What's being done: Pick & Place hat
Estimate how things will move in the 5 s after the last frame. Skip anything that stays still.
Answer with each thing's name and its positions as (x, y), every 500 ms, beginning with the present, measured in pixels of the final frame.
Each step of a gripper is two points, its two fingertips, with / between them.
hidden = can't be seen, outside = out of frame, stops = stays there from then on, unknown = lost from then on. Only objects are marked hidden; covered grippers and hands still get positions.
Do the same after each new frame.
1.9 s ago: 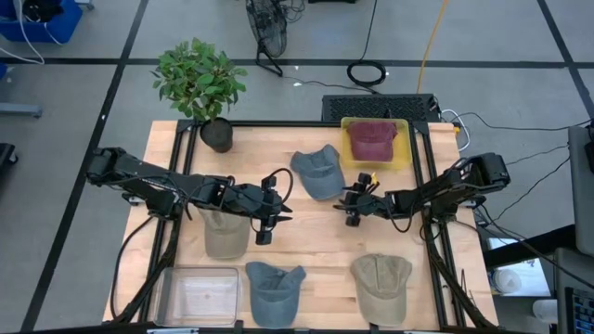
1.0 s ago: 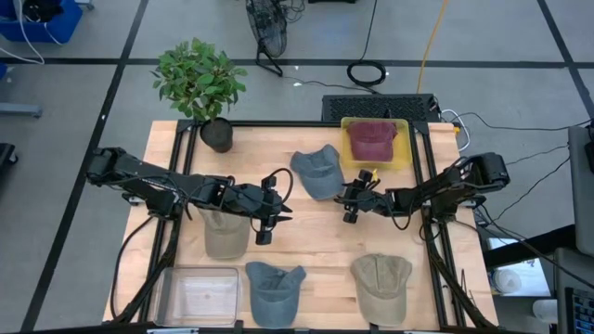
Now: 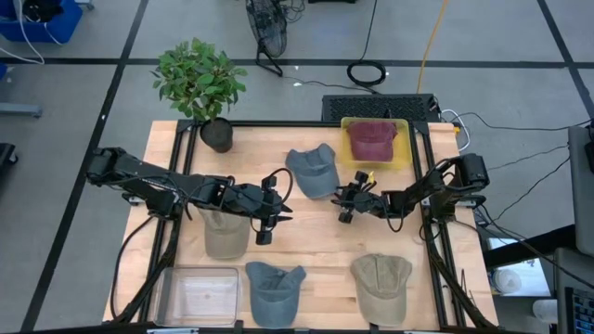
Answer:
blue denim cap: (314, 171) (312, 171) (311, 171) (309, 169) (308, 167) (303, 164) (296, 173) (287, 196) (280, 208) stops
robot's left gripper: (294, 212)/(293, 218) (294, 212)/(293, 218) (294, 212)/(293, 218) (294, 212)/(293, 218) (294, 212)/(293, 218) (294, 212)/(293, 218) (294, 212)/(293, 218) (292, 213)/(291, 220) (286, 224)/(285, 231) (276, 211)/(277, 217) (286, 206)/(286, 212)
robot's right gripper: (333, 192)/(335, 188) (330, 193)/(333, 187) (329, 197)/(333, 186) (323, 193)/(328, 183) (324, 189)/(330, 179) (327, 181)/(329, 177) (323, 188)/(323, 188) (315, 205)/(315, 205) (306, 218)/(306, 216) (310, 214)/(312, 207) (320, 199)/(322, 193)

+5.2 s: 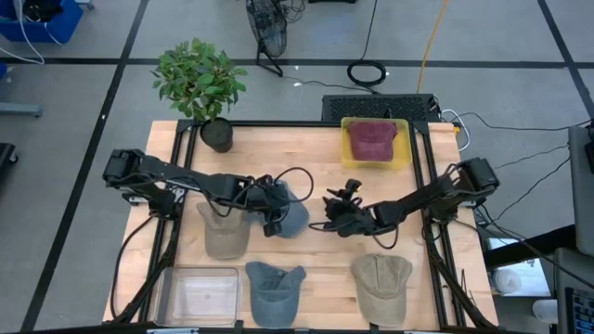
blue denim cap: (281, 211) (281, 211) (281, 211) (281, 211) (281, 211) (282, 211) (286, 214) (291, 216) (291, 232) (272, 264) (234, 290)
robot's left gripper: (285, 206)/(286, 211) (287, 205)/(288, 210) (286, 200)/(291, 213) (279, 198)/(286, 208) (280, 204)/(286, 214) (280, 205)/(285, 214) (281, 205)/(285, 213) (288, 209)/(288, 211) (297, 229)/(296, 231) (273, 268)/(273, 269) (222, 297)/(222, 299)
robot's right gripper: (324, 195)/(327, 189) (345, 180)/(349, 174) (352, 173)/(357, 167) stops

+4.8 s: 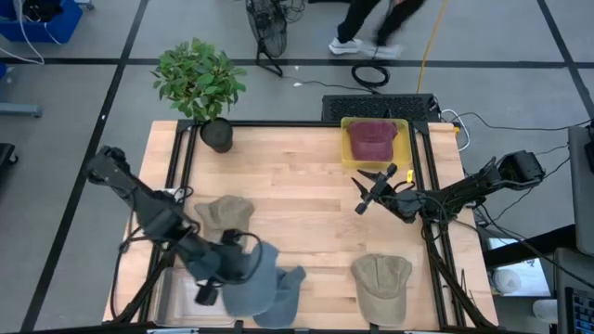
blue denim cap: (249, 281) (213, 302) (201, 309) (202, 307) (199, 306) stops
robot's left gripper: (244, 282)/(244, 282) (207, 306)/(207, 307) (198, 318)/(197, 320) (200, 311)/(199, 313) (198, 310)/(196, 316) (199, 302)/(197, 308) (200, 296)/(198, 303) (201, 289)/(200, 295) (204, 287)/(201, 306) (191, 297)/(188, 314) (182, 283)/(181, 296)

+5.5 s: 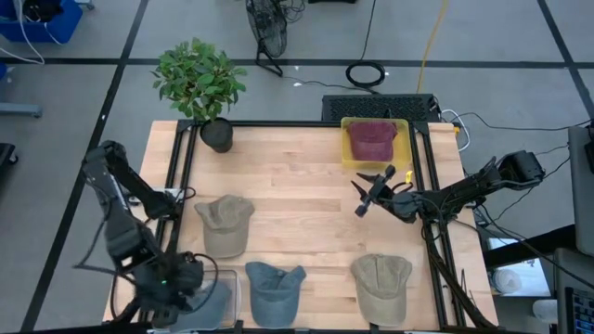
robot's left gripper: (194, 300)/(191, 313) (202, 326)/outside outside (196, 330)/outside outside (265, 290)/(261, 302) (285, 286)/(282, 298) (276, 292)/(273, 303) (275, 285)/(273, 296) (275, 287)/(274, 294) (276, 288)/(275, 289)

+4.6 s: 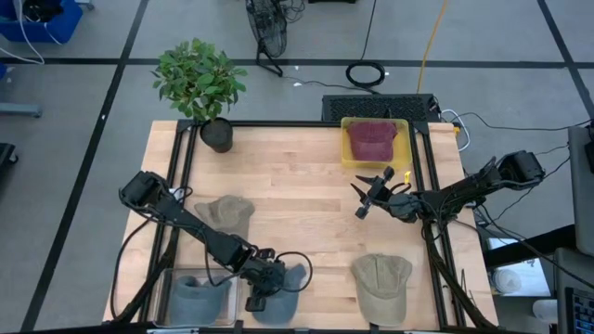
blue denim cap: (276, 293) (278, 285) (271, 274) (211, 304) (189, 314) (191, 310) (194, 307) (197, 304) stops
robot's left gripper: (275, 288)/(274, 293) (276, 287)/(276, 288) (263, 274)/(262, 275) (206, 303)/(205, 304) (185, 322)/(185, 323) (189, 317)/(188, 317) (195, 321)/(193, 325) (200, 299)/(199, 303) (200, 320)/(198, 324) (195, 304)/(195, 308) (202, 296)/(201, 300)

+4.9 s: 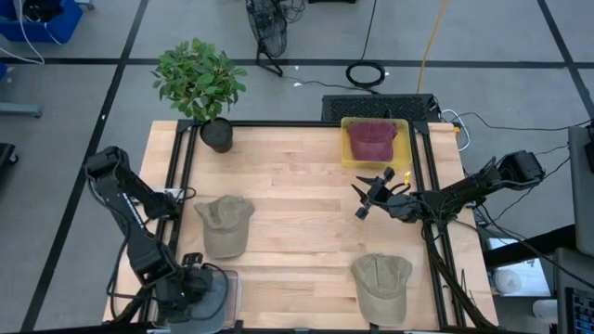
robot's left gripper: (202, 296)/(201, 300) (185, 323)/(183, 327) (188, 303)/(187, 308) (196, 324)/(194, 329) outside outside outside outside outside outside outside
robot's right gripper: (351, 183)/(355, 177) (351, 183)/(355, 177) (351, 183)/(355, 177) (352, 179)/(356, 173) (348, 171)/(352, 165) (347, 174)/(351, 167) (347, 174)/(351, 167) (345, 183)/(348, 177) (344, 190)/(346, 183) stops

